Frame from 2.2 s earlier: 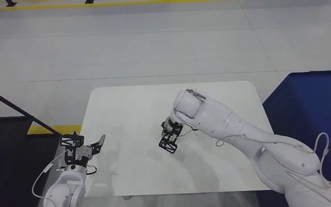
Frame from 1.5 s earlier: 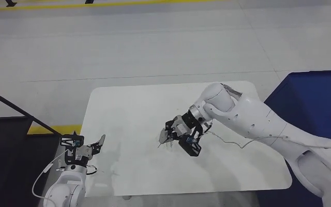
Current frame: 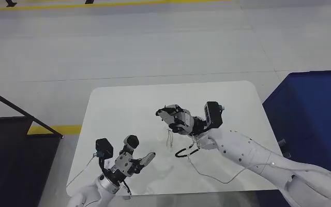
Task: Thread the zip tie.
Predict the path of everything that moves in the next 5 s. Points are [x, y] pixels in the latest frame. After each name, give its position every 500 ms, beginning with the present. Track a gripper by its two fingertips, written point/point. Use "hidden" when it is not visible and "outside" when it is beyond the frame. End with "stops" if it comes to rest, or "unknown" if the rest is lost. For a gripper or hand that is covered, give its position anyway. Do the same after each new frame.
black zip tie: [161, 113] [157, 118] [155, 121] [155, 120] [154, 120] [153, 123] [154, 128] [155, 130] [153, 128] [147, 125] [135, 125]
robot's left gripper: [134, 136]/[155, 155] [143, 136]/[162, 151] [151, 127]/[164, 135] [149, 124]/[158, 129] [152, 124]/[160, 129] [155, 126]/[155, 127] [154, 131]/[155, 131] [154, 131]/[155, 131] [154, 131]/[155, 131] [146, 124]/[147, 124] [133, 123]/[134, 123]
robot's right gripper: [160, 111]/[160, 111] [153, 116]/[153, 115] [150, 119]/[149, 119] [150, 118]/[150, 118] [149, 118]/[149, 118] [149, 115]/[149, 115] [176, 122]/[170, 91] [181, 127]/[173, 89] [181, 127]/[173, 89] [169, 126]/[166, 97] [176, 101]/[175, 97]

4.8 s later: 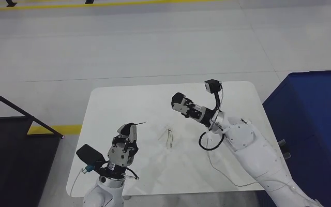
black zip tie: [135, 124] [134, 125] [145, 131] [165, 136] [173, 135] [176, 133] [178, 132] [178, 132] [178, 131] [181, 128] [188, 132]
robot's left gripper: [133, 123]/[134, 123] [118, 121]/[119, 121] [115, 125]/[116, 125] [161, 136]/[161, 136] [157, 132]/[157, 132] [159, 130]/[159, 130] [161, 129]/[161, 129] [161, 130]/[162, 130] [158, 130]/[162, 131] [136, 133]/[159, 136] [135, 123]/[162, 152]
robot's right gripper: [174, 107]/[173, 98] [171, 104]/[171, 117] [176, 104]/[174, 130] [167, 116]/[165, 141] [168, 125]/[165, 137] [164, 126]/[164, 133] [164, 130]/[164, 132] [163, 131]/[163, 133] [165, 131]/[165, 131] [166, 130]/[166, 130] [172, 133]/[172, 133]

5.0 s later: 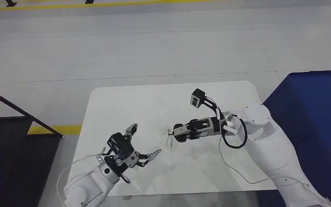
black zip tie: [188, 132] [187, 137] [189, 137] [186, 138] [198, 135] [190, 149] [192, 151] [198, 151] [205, 153] [213, 154] [210, 153]
robot's left gripper: [135, 123]/[162, 152] [135, 125]/[160, 138] [157, 146]/[150, 128] [164, 147]/[163, 133] [156, 145]/[154, 124] [161, 152]/[161, 127] stops
robot's right gripper: [172, 133]/[172, 133] [172, 140]/[172, 140] [173, 139]/[173, 140] [171, 141]/[171, 141] [180, 137]/[180, 137] [170, 144]/[170, 144] [167, 170]/[167, 169] [164, 159]/[164, 158] [191, 163]/[191, 162] [177, 191]/[176, 190] [185, 177]/[185, 177]

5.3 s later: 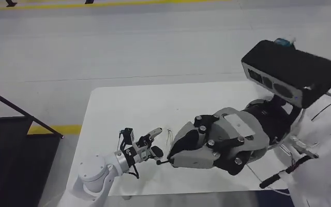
black zip tie: [207, 152] [193, 151] [205, 130] [224, 101] [230, 100] stops
robot's left gripper: [161, 152]/[161, 127] [161, 152]/[161, 127] [161, 152]/[161, 127] [161, 152]/[161, 127] [164, 154]/[166, 130] [182, 137]/[186, 107] [178, 127]/[202, 112] [153, 112]/[183, 102] [159, 122]/[190, 120] [161, 129]/[191, 129] [163, 131]/[185, 131]
robot's right gripper: [169, 162]/[169, 161] [153, 165]/[153, 164] [160, 120]/[160, 120] [216, 100]/[216, 101] [214, 96]/[214, 96] stops

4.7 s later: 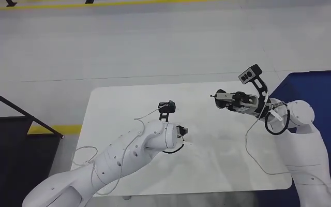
robot's left gripper: [161, 130]/[190, 130] [165, 132]/[184, 132] [164, 132]/[177, 132] [167, 136]/[178, 135] [169, 134]/[177, 133] [170, 134]/[177, 133] [169, 133]/[175, 132] [170, 130]/[175, 129] [169, 131]/[173, 131] stops

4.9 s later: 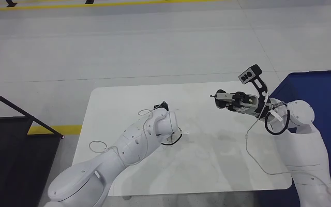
black zip tie: [231, 100] [231, 100] [231, 100] [230, 103] [230, 114] [230, 119] [225, 122] [220, 125] [213, 127] [206, 126] [206, 126]
black zip tie: [170, 138] [170, 138] [171, 135] hidden [172, 109] [174, 110] [174, 111] [174, 112] [176, 112] [179, 112] [180, 113]
robot's left gripper: [168, 132]/[172, 131] [170, 131]/[170, 131] [172, 130]/[172, 130] [174, 122]/[174, 122] [170, 103]/[170, 103] [174, 109]/[175, 109] [173, 110]/[173, 110] [173, 110]/[173, 110] [177, 111]/[177, 111] [178, 110]/[178, 110] [180, 111]/[181, 111]
robot's right gripper: [214, 96]/[214, 96] [214, 96]/[214, 96] [214, 96]/[214, 96] [214, 96]/[214, 96] [214, 120]/[214, 121] [211, 117]/[211, 117] [205, 122]/[205, 122] [205, 122]/[205, 122] [197, 126]/[197, 127] [190, 124]/[190, 124] [190, 124]/[190, 124]

